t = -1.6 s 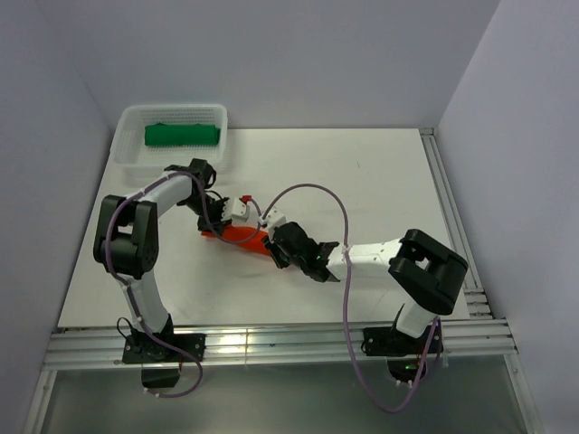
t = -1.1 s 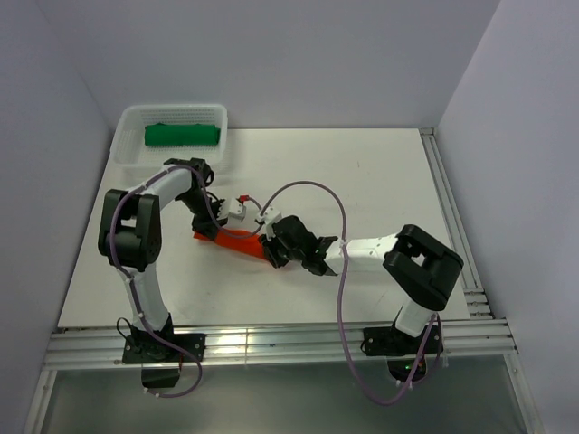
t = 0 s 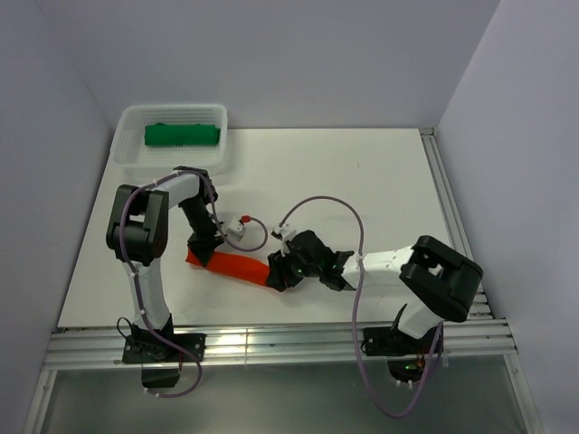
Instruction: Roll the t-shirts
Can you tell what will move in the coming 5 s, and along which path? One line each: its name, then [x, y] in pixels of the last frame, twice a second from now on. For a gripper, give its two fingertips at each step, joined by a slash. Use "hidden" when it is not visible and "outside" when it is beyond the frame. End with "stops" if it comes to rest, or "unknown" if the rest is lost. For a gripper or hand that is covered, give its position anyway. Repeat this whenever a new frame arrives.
robot's left gripper: [208, 263]/[207, 266] [205, 268]/[204, 270] [204, 269]/[203, 271] [204, 269]/[203, 271] [204, 269]/[203, 271] [203, 270]/[202, 272] [201, 272]/[200, 274] [204, 267]/[200, 274] [207, 227]/[205, 247] [190, 215]/[190, 243] [189, 212]/[190, 242]
robot's right gripper: [265, 283]/[276, 275] [271, 284]/[292, 263] [259, 307]/[273, 278] [262, 306]/[269, 279] [257, 293]/[264, 270] [257, 286]/[261, 269] [256, 279]/[258, 270] [255, 279]/[257, 273] [254, 281]/[256, 276] stops

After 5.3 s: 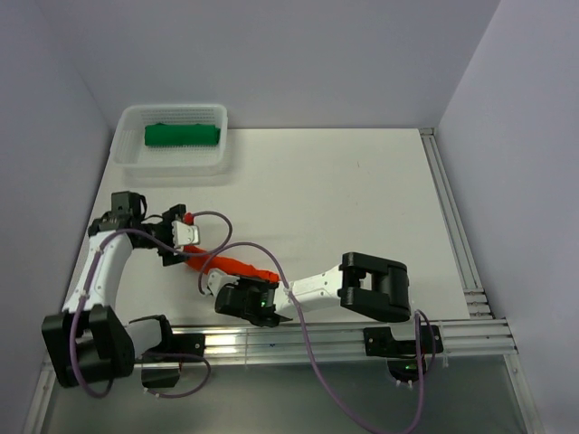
rolled orange t-shirt: [230, 267] [229, 267] [228, 268] [228, 268] [227, 268] [223, 267] [222, 267] [222, 267] [222, 267] [222, 267] [221, 258]
robot's left gripper: [192, 223]/[194, 253] [175, 227]/[181, 259] [185, 248]/[192, 280] [185, 252]/[194, 283] [172, 241]/[178, 272] [150, 215]/[165, 243] [116, 180]/[145, 205] [49, 132]/[100, 149] [60, 152]/[101, 168] [126, 205]/[150, 226] [133, 209]/[156, 230]

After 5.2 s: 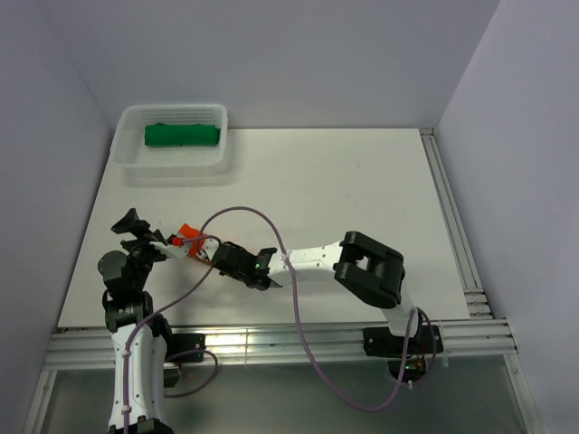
rolled orange t-shirt: [221, 250] [225, 233] [226, 232] [227, 232] [227, 232] [227, 232] [228, 232] [231, 232] [233, 234] [234, 236] [234, 230]
robot's left gripper: [134, 209]/[157, 229] [161, 213]/[176, 236] [181, 207]/[187, 234] [197, 212]/[196, 241] [206, 208]/[202, 236] [209, 209]/[202, 237] [209, 203]/[203, 230] [219, 203]/[208, 229] [213, 222]/[212, 225] [210, 226]/[209, 228] [205, 227]/[204, 229]
robot's right gripper: [247, 269]/[249, 264] [251, 251]/[254, 246] [252, 250]/[255, 245] [252, 250]/[254, 245] [251, 250]/[254, 246] [251, 251]/[254, 246] [251, 251]/[254, 246] [257, 248]/[261, 244] [260, 249]/[263, 244] [257, 254]/[260, 249] [256, 253]/[259, 248]

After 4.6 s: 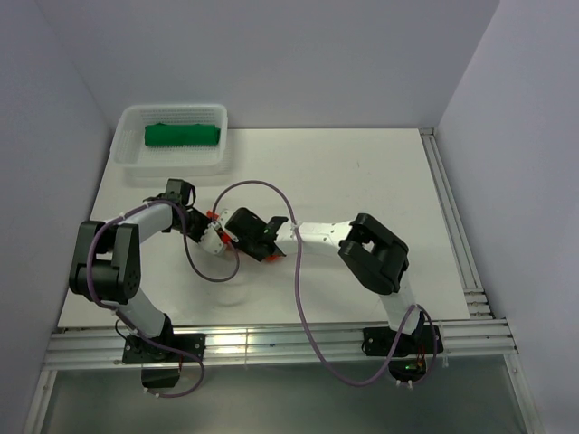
rolled orange t-shirt: [234, 237] [234, 227] [229, 194] [227, 160] [232, 149] [247, 150] [261, 143] [260, 142] [242, 151] [237, 158] [234, 166]
white plastic basket: [170, 139] [170, 139] [170, 139] [170, 139] [176, 141] [195, 146] [218, 151] [233, 155] stops
rolled green t-shirt: [182, 135] [182, 135] [182, 135] [182, 135] [186, 136] [202, 139] [223, 145] [236, 150] stops
robot's left gripper: [209, 227]/[208, 229] [202, 225]/[201, 227] [193, 178]/[192, 180] [197, 135]/[197, 137] [209, 143]/[209, 145] [235, 155]/[235, 157] [271, 167]/[271, 169] [235, 128]/[235, 130] [201, 143]/[202, 145] [204, 151]/[204, 153] [203, 163]/[203, 165]
robot's right gripper: [257, 255]/[259, 250] [256, 251]/[259, 246] [247, 203]/[250, 199] [246, 158]/[251, 154] [253, 158]/[257, 155] [273, 161]/[278, 158] [311, 165]/[316, 162] [280, 133]/[285, 130] [254, 156]/[257, 152] [258, 162]/[259, 157] [259, 173]/[259, 168]

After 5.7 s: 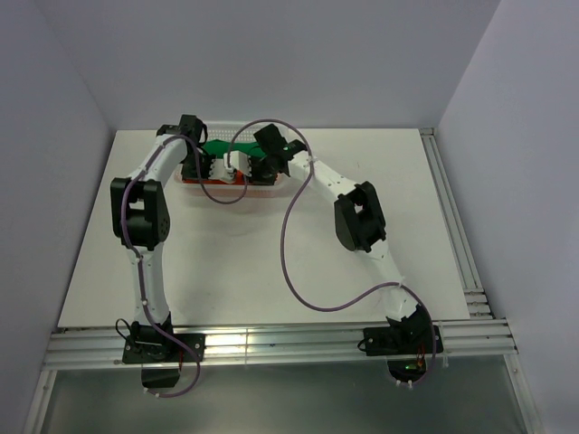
rolled orange t-shirt: [229, 176] [230, 180] [230, 182] [231, 183] [229, 184] [228, 184] [228, 185] [227, 185] [227, 185] [228, 187] [227, 192]
white plastic basket: [232, 159] [232, 162] [232, 164] [232, 165] [231, 166] [231, 167] [231, 168] [231, 168] [231, 168] [231, 170] [231, 174]
rolled green t-shirt: [233, 151] [234, 155] [234, 157] [234, 158] [234, 159] [233, 160] [233, 161] [233, 161] [233, 162] [233, 163] [234, 167]
robot's left gripper: [198, 180]/[197, 182] [199, 182]/[197, 189] [200, 176]/[195, 192] [200, 177]/[195, 192] [198, 181]/[192, 195] [200, 178]/[192, 196] [203, 174]/[193, 197] [200, 163]/[190, 188] [198, 166]/[187, 192] [205, 170]/[196, 195] [207, 176]/[198, 201]
robot's right gripper: [256, 185]/[256, 180] [258, 186]/[258, 182] [259, 188]/[259, 180] [257, 190]/[258, 178] [257, 190]/[257, 180] [256, 191]/[257, 176] [255, 190]/[257, 173] stops

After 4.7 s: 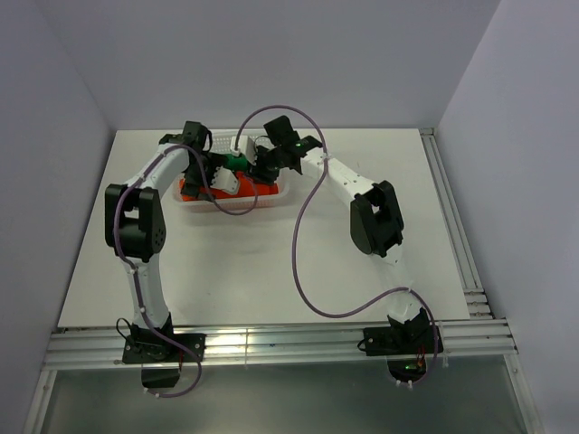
robot's right gripper: [253, 183]/[255, 169] [253, 184]/[255, 170] [253, 183]/[255, 169] [245, 166]/[251, 150] [231, 153]/[232, 151] [223, 157]/[223, 157] [202, 174]/[202, 174] [196, 192]/[196, 192] [188, 197]/[188, 197] [187, 201]/[187, 201] [188, 204]/[188, 204]

